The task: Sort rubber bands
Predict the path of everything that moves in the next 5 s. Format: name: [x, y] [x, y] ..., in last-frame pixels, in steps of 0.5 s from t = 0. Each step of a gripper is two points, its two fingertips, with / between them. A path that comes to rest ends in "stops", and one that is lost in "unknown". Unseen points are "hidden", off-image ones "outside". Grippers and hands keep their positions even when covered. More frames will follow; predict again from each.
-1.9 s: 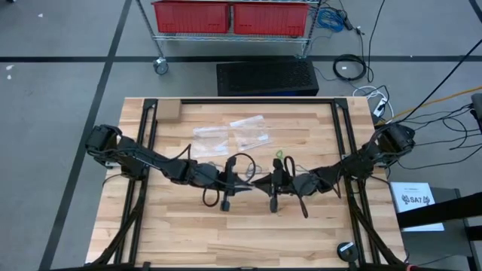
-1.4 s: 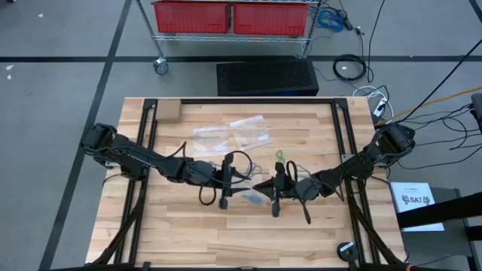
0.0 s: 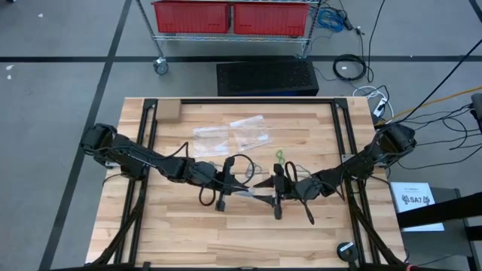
robot's right gripper: [253, 195]/[254, 186] [252, 189]/[252, 185] [252, 185]/[252, 182] [251, 185]/[251, 185] [251, 186]/[251, 186] [251, 185]/[251, 185] [250, 184]/[250, 184] [251, 184]/[251, 184] [251, 185]/[251, 185] [252, 188]/[252, 185] [258, 192]/[258, 184]

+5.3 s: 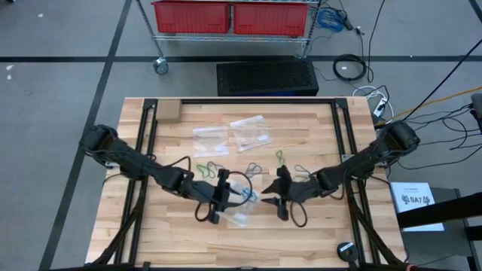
clear zip bag with blue rubber bands: [238, 203] [236, 203] [230, 209] [230, 209] [230, 209] [232, 199] [236, 177] [235, 158] [231, 151] stops
robot's left gripper: [240, 194]/[238, 203] [221, 209]/[221, 209] [215, 209]/[215, 209] [212, 211]/[212, 211] [211, 207]/[211, 207] [211, 188]/[211, 188] [201, 172]/[201, 172] [202, 166]/[202, 172] [203, 158]/[205, 170] [214, 160]/[214, 173] [220, 159]/[220, 170]
robot's right gripper: [262, 199]/[262, 193] [259, 189]/[259, 189] [252, 216]/[252, 216] [236, 192]/[236, 187] [223, 196]/[222, 191] [226, 183]/[226, 182] [237, 167]/[237, 167] [242, 150]/[242, 150] [240, 139]/[240, 139] [239, 136]/[239, 136] [239, 136]/[239, 136]

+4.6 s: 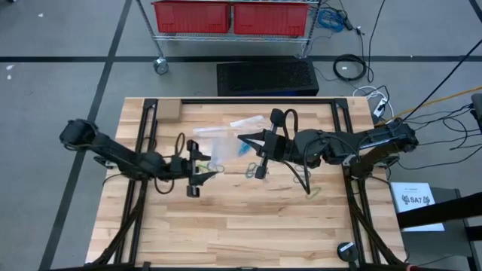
clear zip bag with blue rubber bands: [229, 148] [229, 149] [233, 152] [244, 162] [242, 168] [240, 175] [239, 177] [237, 176] [241, 175] stops
robot's left gripper: [218, 159]/[219, 173] [219, 160]/[220, 167] [220, 162]/[220, 163] [227, 167]/[227, 167] [229, 171]/[229, 171] [229, 170]/[229, 171] [229, 167]/[229, 172] [230, 174]/[229, 183] [229, 173]/[228, 179] [229, 175]/[229, 175] [230, 173]/[230, 173]
robot's right gripper: [239, 136]/[239, 136] [239, 136]/[239, 136] [245, 137]/[245, 137] [259, 170]/[261, 160] [245, 174]/[245, 164] [237, 171]/[237, 170] [239, 171]/[239, 171] [249, 172]/[249, 172] [249, 172]/[249, 172] [252, 175]/[252, 175] [232, 178]/[232, 168]

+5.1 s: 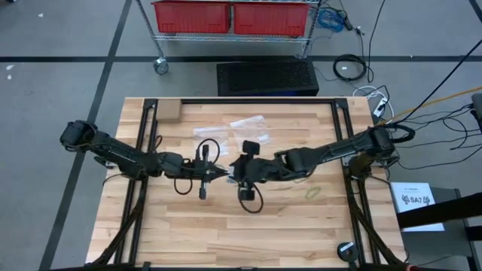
clear zip bag with blue rubber bands: [241, 177] [240, 176] [234, 177] [230, 177] [232, 176] [232, 175] [232, 175] [231, 175] stops
robot's right gripper: [229, 176]/[230, 166] [230, 171]/[230, 170] [236, 171]/[236, 171] [245, 170]/[245, 170] [254, 170]/[254, 170] [256, 172]/[257, 168] [246, 173]/[246, 165] [248, 168]/[248, 168] [259, 169]/[259, 169] [263, 171]/[264, 168] [245, 171]/[246, 161]

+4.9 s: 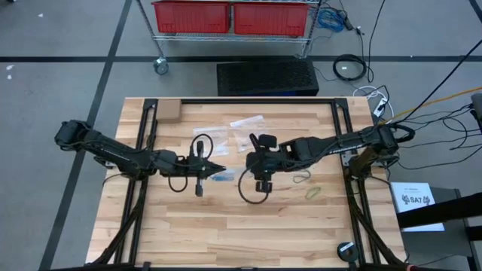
clear zip bag with blue rubber bands: [228, 174] [230, 172] [249, 143] [273, 132] [292, 126] [300, 120] stops
robot's left gripper: [226, 169]/[226, 169] [226, 166]/[226, 166] [225, 155]/[226, 161] [223, 153]/[224, 160] [221, 149]/[223, 156] [217, 137]/[220, 143] [213, 131]/[216, 137] [216, 127]/[218, 133] stops
robot's right gripper: [250, 171]/[251, 160] [245, 163]/[245, 162] [266, 135]/[266, 135] [290, 127]/[290, 127] [303, 123]/[303, 123] [311, 110]/[312, 106] [273, 133]/[273, 124] [265, 140]/[266, 130] [261, 141]/[262, 133] [257, 139]/[258, 136] [253, 147]/[253, 139]

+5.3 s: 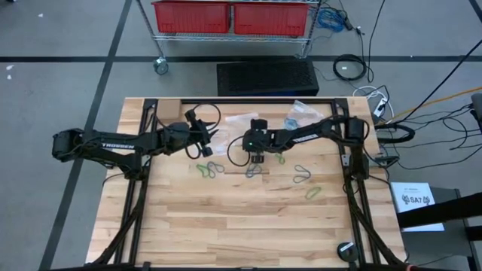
empty clear zip bag: [245, 131] [250, 137] [254, 145] [245, 148] [240, 151] [240, 151] [240, 151] [240, 151] [240, 150] stops
robot's left gripper: [215, 123]/[218, 129] [217, 124]/[220, 130] [226, 136]/[227, 144] [229, 142]/[228, 153] [234, 144]/[233, 156] [234, 149]/[234, 150] [234, 149]/[234, 149] [234, 148]/[234, 149] stops
robot's right gripper: [251, 141]/[252, 136] [253, 151]/[253, 151] [256, 151]/[256, 151] [257, 151]/[257, 151] [256, 152]/[256, 152] [257, 152]/[257, 152] [243, 150]/[244, 144] [236, 151]/[237, 145] [237, 148]/[237, 148] [248, 153]/[248, 152] [248, 151]/[249, 147]

